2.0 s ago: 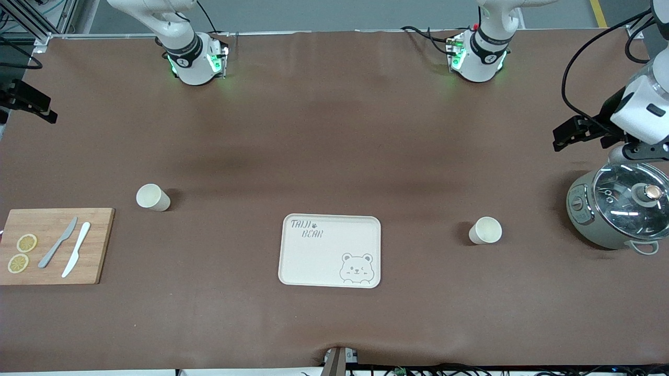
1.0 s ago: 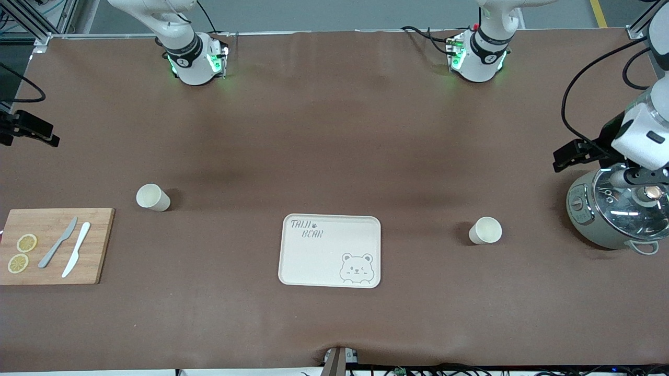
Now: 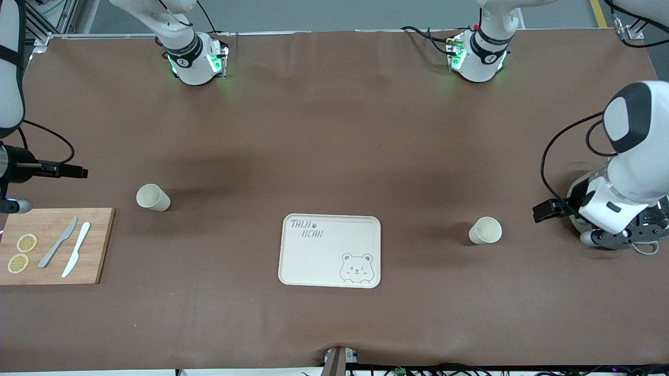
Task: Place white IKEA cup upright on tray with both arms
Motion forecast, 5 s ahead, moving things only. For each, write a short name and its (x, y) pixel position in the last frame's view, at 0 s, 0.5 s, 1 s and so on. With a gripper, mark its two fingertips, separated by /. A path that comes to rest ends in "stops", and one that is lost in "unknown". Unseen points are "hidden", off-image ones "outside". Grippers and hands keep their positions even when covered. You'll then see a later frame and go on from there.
white cup: (153, 197) (153, 197) (153, 197) (153, 197) (153, 196) (155, 197) (157, 201) (158, 206) (189, 209) (231, 224) (270, 232)
white cup: (485, 231) (485, 231) (485, 231) (485, 231) (484, 231) (464, 230) (429, 227) (395, 224) (372, 230) (366, 237) (365, 238)
robot's left gripper: (537, 219)/(573, 215) (514, 229)/(547, 224) (491, 227)/(520, 223) (488, 227)/(505, 225) (493, 228)/(494, 228) (494, 233)/(495, 233) (450, 231)/(451, 231) (403, 219)/(404, 218) (378, 225)/(379, 225) (370, 232)/(373, 229) (366, 248)/(383, 232)
robot's right gripper: (51, 170)/(86, 173) (74, 181)/(107, 183) (104, 202)/(132, 204) (123, 198)/(148, 199) (140, 192)/(149, 193) (139, 192)/(140, 192) (129, 192)/(131, 193) (136, 200)/(137, 201) (179, 203)/(180, 203) (226, 215)/(227, 215) (269, 222)/(270, 223)

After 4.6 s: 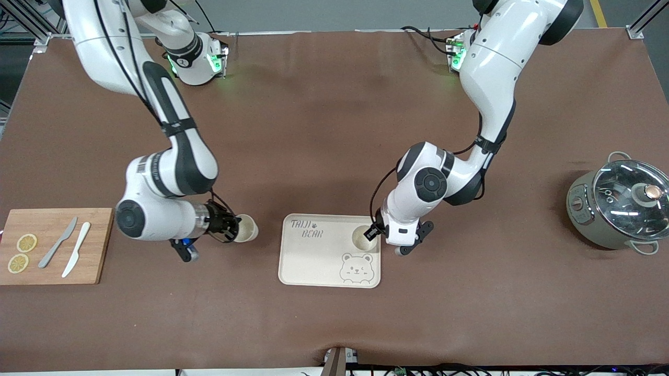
white cup: (243, 229) (277, 234) (289, 235) (296, 230) stops
robot's left gripper: (368, 235)/(375, 228) (375, 255)/(395, 235) (424, 248)/(443, 223) (487, 226)/(510, 203) (546, 209)/(573, 188) (585, 177)/(622, 161) (606, 161)/(644, 145) (607, 144)/(649, 130) (589, 131)/(632, 119) (583, 128)/(625, 118) (579, 129)/(621, 119)
robot's right gripper: (238, 219)/(238, 220) (276, 226)/(276, 227) (290, 225)/(291, 226) (293, 217)/(298, 226) (291, 218)/(303, 242) (264, 214)/(277, 242) (208, 200)/(223, 229) (142, 171)/(168, 194) (77, 151)/(110, 162) (38, 126)/(81, 125) (34, 120)/(79, 117)

